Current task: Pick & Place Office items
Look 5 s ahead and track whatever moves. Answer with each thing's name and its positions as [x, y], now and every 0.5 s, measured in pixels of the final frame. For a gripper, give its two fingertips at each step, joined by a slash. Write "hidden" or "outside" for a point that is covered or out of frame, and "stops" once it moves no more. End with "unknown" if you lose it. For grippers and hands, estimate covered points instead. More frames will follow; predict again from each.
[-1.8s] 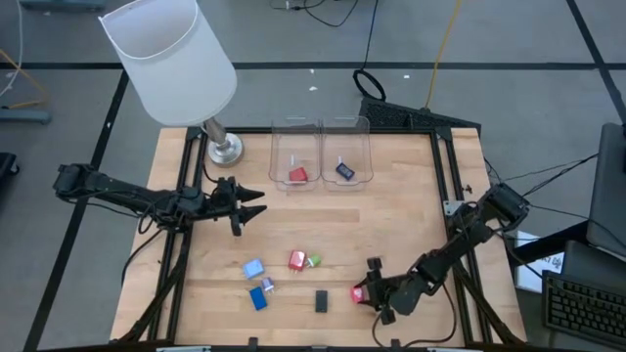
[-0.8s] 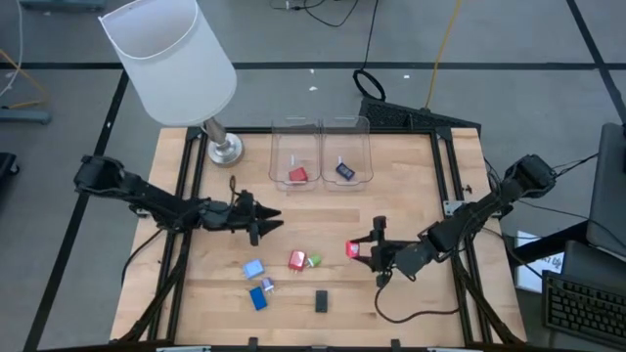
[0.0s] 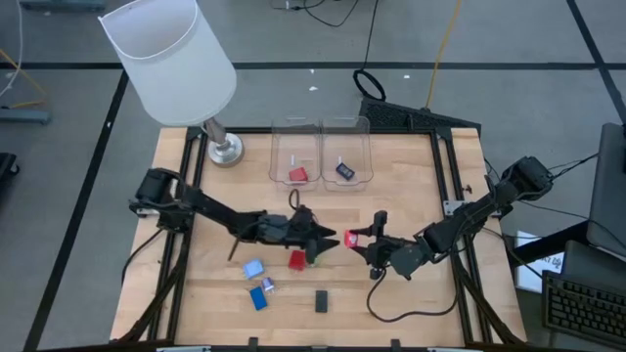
pink cylindrical pencil sharpener: [352, 239] [352, 239] [352, 238] [352, 237] [352, 236] [353, 236] [346, 235] [332, 230] [320, 210] [307, 194] [281, 177]
robot's left gripper: [337, 232]/[340, 242] [352, 232]/[356, 242] [355, 233]/[358, 240] [355, 233]/[358, 240] [355, 235]/[358, 241] [356, 237]/[358, 243] [355, 238]/[356, 245] [336, 224]/[338, 235] [318, 204]/[322, 214] [309, 186]/[314, 196] [282, 171]/[285, 180]
robot's right gripper: [350, 244]/[351, 232] [349, 244]/[351, 231] [349, 244]/[350, 231] [349, 244]/[351, 231] [349, 244]/[351, 231] [356, 247]/[358, 232] [362, 249]/[364, 234] [374, 241]/[376, 228] [378, 230]/[377, 220] [379, 219]/[378, 209] [381, 213]/[381, 204]

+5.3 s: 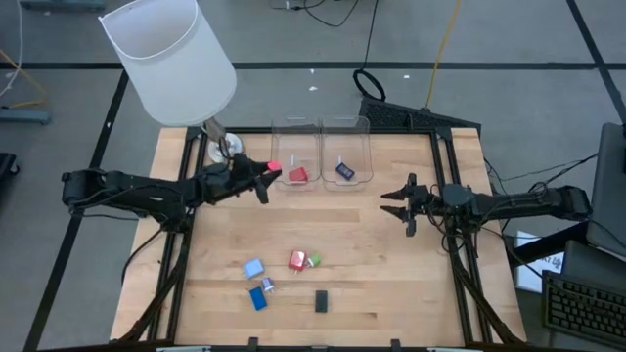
pink cylindrical pencil sharpener: [274, 168] [284, 163] [282, 163] [281, 165] hidden hidden hidden hidden hidden [281, 180] [281, 180]
robot's left gripper: [277, 163]/[282, 169] [286, 159]/[292, 163] [282, 161]/[289, 164] [280, 163]/[288, 166] [279, 164]/[288, 167] [281, 164]/[286, 166] [282, 163]/[287, 166] [294, 167]/[297, 170] [291, 191]/[292, 196] [270, 240]/[268, 247] [273, 271]/[270, 278]
robot's right gripper: [380, 206]/[381, 197] [380, 202]/[381, 193] [380, 202]/[381, 194] [380, 202]/[381, 194] [380, 202]/[381, 194] [380, 203]/[381, 195] [380, 203]/[381, 195] [380, 203]/[381, 195] [380, 203]/[381, 195] [393, 234]/[388, 226] [406, 248]/[399, 238]

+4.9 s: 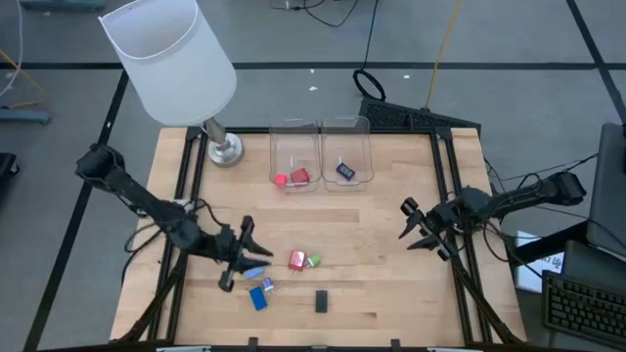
robot's left gripper: [273, 258]/[271, 265] [283, 304]/[282, 311] [262, 310]/[265, 315] [259, 297]/[267, 305] [246, 283]/[255, 298] [236, 286]/[249, 293] [228, 273]/[239, 277] [224, 264]/[234, 270] [224, 275]/[232, 279] [240, 288]/[246, 292] [244, 281]/[255, 290]

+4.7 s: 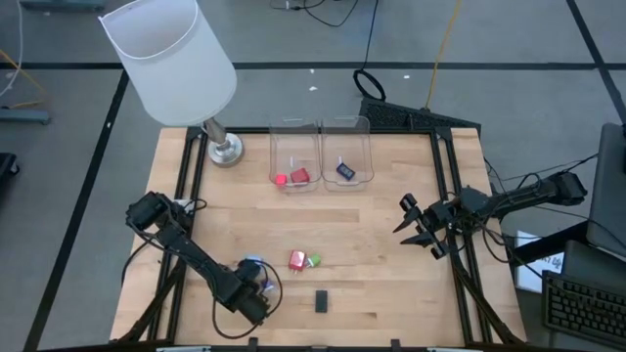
dark blue rectangular block: hidden hidden hidden [274, 285] [275, 288] hidden hidden hidden [271, 290] [271, 290] [284, 262]
small purple cup-shaped item: [268, 285] [273, 286] [279, 287] [283, 287] stops
robot's left gripper: [241, 286]/[248, 292] [251, 276]/[261, 287] [259, 275]/[259, 287] [261, 271]/[263, 284] [275, 270]/[274, 285] [281, 272]/[280, 285] [277, 274]/[272, 292] [270, 274]/[266, 288] [269, 274]/[266, 287] [270, 273]/[269, 284] [282, 257]/[282, 268]

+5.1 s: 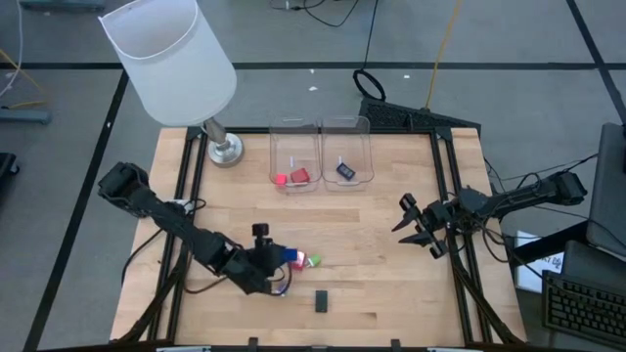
dark blue rectangular block: [288, 255] [315, 250] [321, 255] [322, 262] [323, 267] [324, 266] [323, 266] [323, 265] [323, 264] [336, 258] [350, 234]
robot's left gripper: [287, 249]/[288, 260] [319, 242]/[320, 254] [323, 262]/[323, 269] [321, 267]/[322, 274] [321, 267]/[322, 275] [322, 263]/[323, 271] [322, 262]/[323, 269] [322, 260]/[320, 270] [317, 243]/[315, 258] [284, 214]/[288, 234] [267, 202]/[270, 221]
robot's right gripper: [398, 241]/[392, 232] [383, 236]/[379, 227] [357, 253]/[354, 239] [331, 272]/[327, 254] [328, 269]/[326, 257] [328, 267]/[326, 260] [327, 266]/[326, 261] [327, 264]/[326, 260] [328, 264]/[327, 259] [341, 257]/[340, 253] [357, 239]/[356, 234]

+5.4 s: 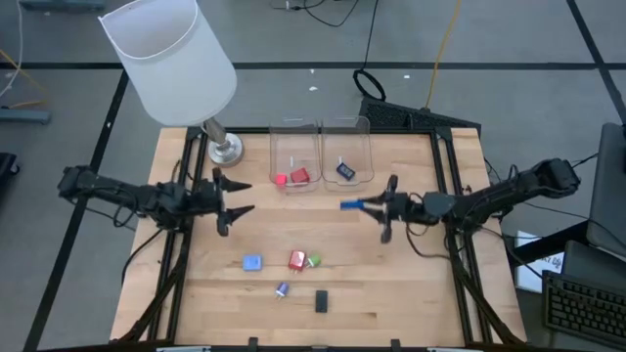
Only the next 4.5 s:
dark blue rectangular block: [352, 204] [355, 176] [356, 160] [356, 161] [359, 159] [359, 165] [357, 170] stops
robot's right gripper: [357, 207]/[358, 203] [358, 162]/[360, 160] [356, 162]/[359, 160] [356, 162]/[359, 160] [361, 159]/[364, 157] [360, 160]/[364, 157] [360, 161]/[364, 157] [352, 164]/[355, 160] [344, 204]/[343, 198] [353, 248]/[350, 242]

